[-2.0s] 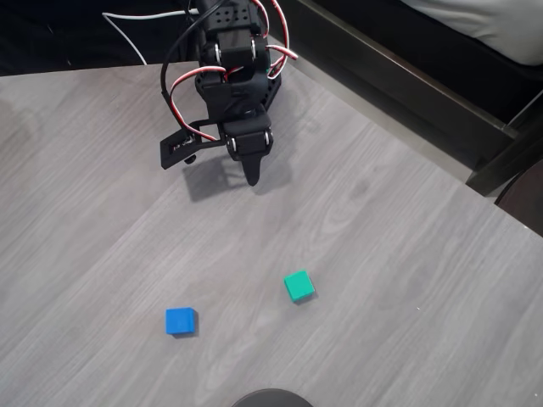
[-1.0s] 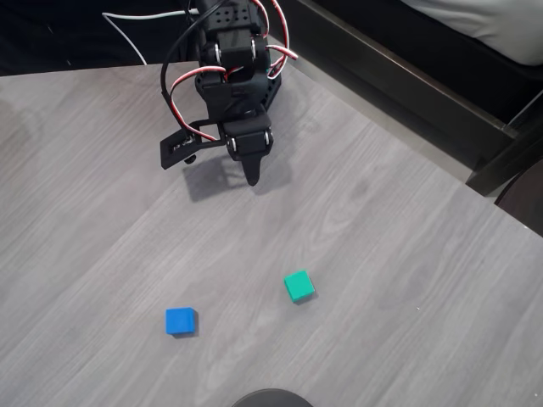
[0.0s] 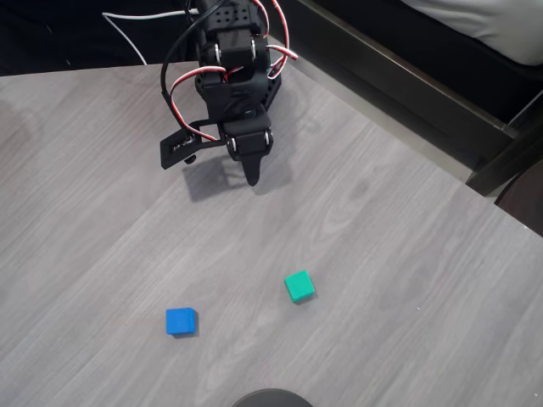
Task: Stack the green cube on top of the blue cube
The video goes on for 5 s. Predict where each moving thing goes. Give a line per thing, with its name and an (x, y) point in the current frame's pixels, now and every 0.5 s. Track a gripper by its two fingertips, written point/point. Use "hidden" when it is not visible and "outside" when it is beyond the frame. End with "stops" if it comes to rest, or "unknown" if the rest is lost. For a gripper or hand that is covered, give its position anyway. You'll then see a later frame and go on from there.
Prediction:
green cube: (299, 286) (299, 286) (299, 286) (299, 286) (302, 291) (238, 301) (187, 309) hidden hidden hidden (177, 325)
gripper: (250, 182)/(250, 182) (263, 184)/(263, 184) (262, 205)/(262, 205) (289, 269)/(302, 290) (296, 277)/(312, 303) (268, 290)/(274, 304) (182, 305)/(182, 321) (174, 317)/(173, 333) (175, 318)/(174, 334) (179, 317)/(178, 341) (177, 311)/(176, 336)

